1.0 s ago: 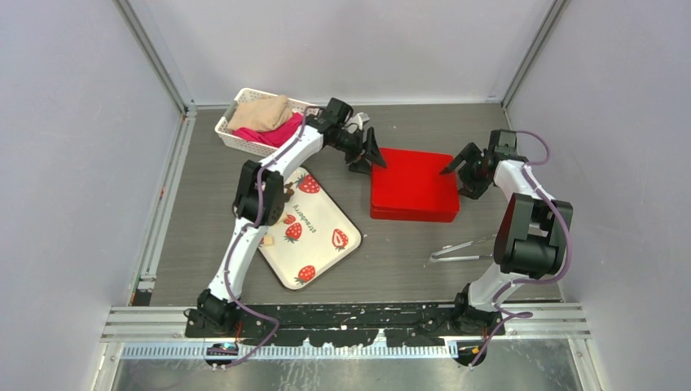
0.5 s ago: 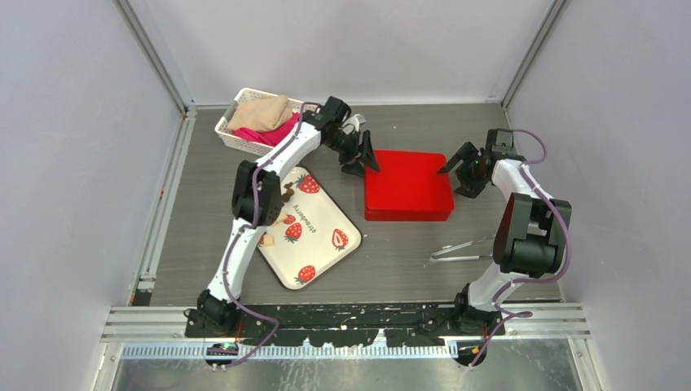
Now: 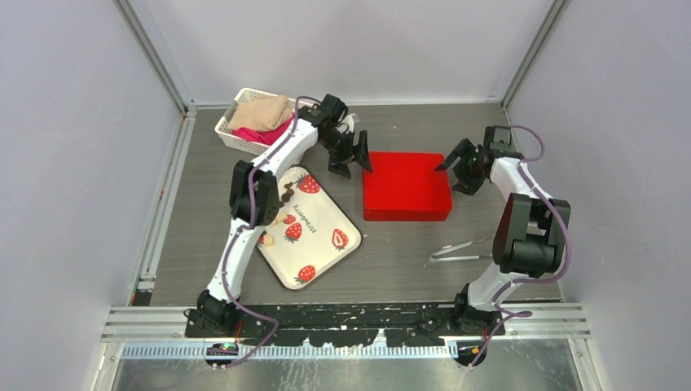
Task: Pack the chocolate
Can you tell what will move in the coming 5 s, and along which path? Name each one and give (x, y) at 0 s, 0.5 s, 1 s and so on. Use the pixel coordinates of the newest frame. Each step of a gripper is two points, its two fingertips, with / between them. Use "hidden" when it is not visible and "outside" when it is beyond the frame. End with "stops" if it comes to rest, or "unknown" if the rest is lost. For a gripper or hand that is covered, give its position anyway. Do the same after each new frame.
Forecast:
robot's left gripper: (352, 177)/(372, 171) (355, 176)/(370, 171) (356, 179)/(366, 174) (352, 181)/(361, 177) (352, 182)/(361, 176) (342, 170)/(355, 165) (369, 164)/(370, 164) (362, 190)/(363, 190) (363, 154)/(364, 154) (354, 193)/(355, 193) (372, 135)/(373, 135)
robot's right gripper: (436, 170)/(452, 187) (433, 170)/(449, 186) (428, 170)/(444, 185) (443, 151)/(448, 155) (434, 192)/(434, 192) (435, 197)/(435, 197) (434, 194)/(434, 194) (434, 194)/(434, 194) (438, 176)/(438, 176) stops

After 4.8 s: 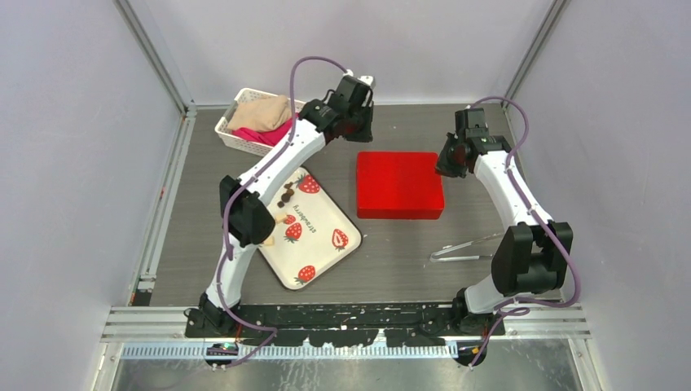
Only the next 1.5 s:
robot's left gripper: (370, 139)/(371, 139) (362, 149)/(362, 149) (342, 122)/(346, 122) (261, 184)/(269, 184)
robot's right gripper: (439, 171)/(439, 171) (440, 175)/(440, 175) (452, 149)/(476, 160) (510, 139)/(540, 165)

